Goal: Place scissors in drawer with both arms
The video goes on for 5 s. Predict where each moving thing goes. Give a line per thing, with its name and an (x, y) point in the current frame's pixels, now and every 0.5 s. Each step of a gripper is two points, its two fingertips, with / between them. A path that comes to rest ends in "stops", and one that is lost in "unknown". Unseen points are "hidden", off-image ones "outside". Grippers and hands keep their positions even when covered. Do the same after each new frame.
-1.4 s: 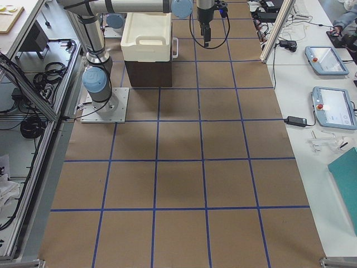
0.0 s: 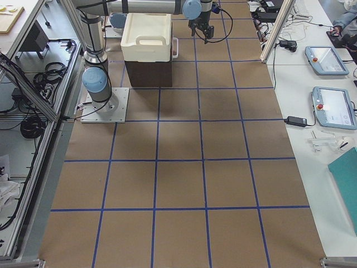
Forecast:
right gripper: (193, 37)/(206, 43) (189, 38)/(203, 44) (186, 39)/(200, 45) (182, 41)/(197, 46) (179, 43)/(193, 48) (176, 46)/(190, 50) (176, 46)/(189, 51) stops

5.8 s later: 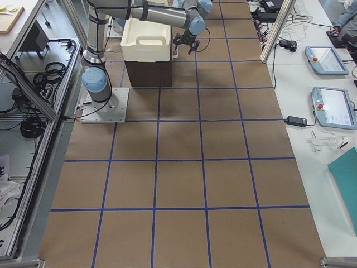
wooden drawer with white handle: (158, 50) (161, 50) (164, 49) (168, 50) (171, 51) (174, 51) (177, 51) (179, 51) (182, 51) (184, 52) (186, 52)
right gripper: (175, 49)/(189, 54) (178, 48)/(192, 53) (182, 48)/(197, 52) (187, 48)/(202, 51) (190, 49)/(205, 51) (193, 49)/(208, 51) (196, 49)/(211, 51) (198, 50)/(213, 52) (201, 50)/(215, 52) (203, 50)/(218, 52) (205, 50)/(220, 52)

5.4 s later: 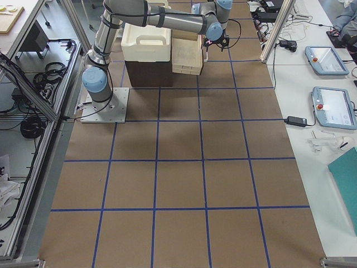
orange-handled scissors: hidden hidden hidden hidden hidden hidden (186, 38) (186, 43) (187, 47) stops
right gripper: (207, 50)/(222, 51) (204, 44)/(220, 47) (201, 38)/(218, 42) (198, 33)/(215, 38) (196, 34)/(210, 40) (195, 36)/(206, 41) (196, 37)/(202, 43) (197, 37)/(201, 44) (197, 37)/(199, 44) stops
left gripper: outside outside outside outside (194, 23)/(194, 25) (190, 28)/(190, 30) (186, 33)/(186, 36) (185, 30)/(185, 36) (185, 27)/(185, 36) outside outside

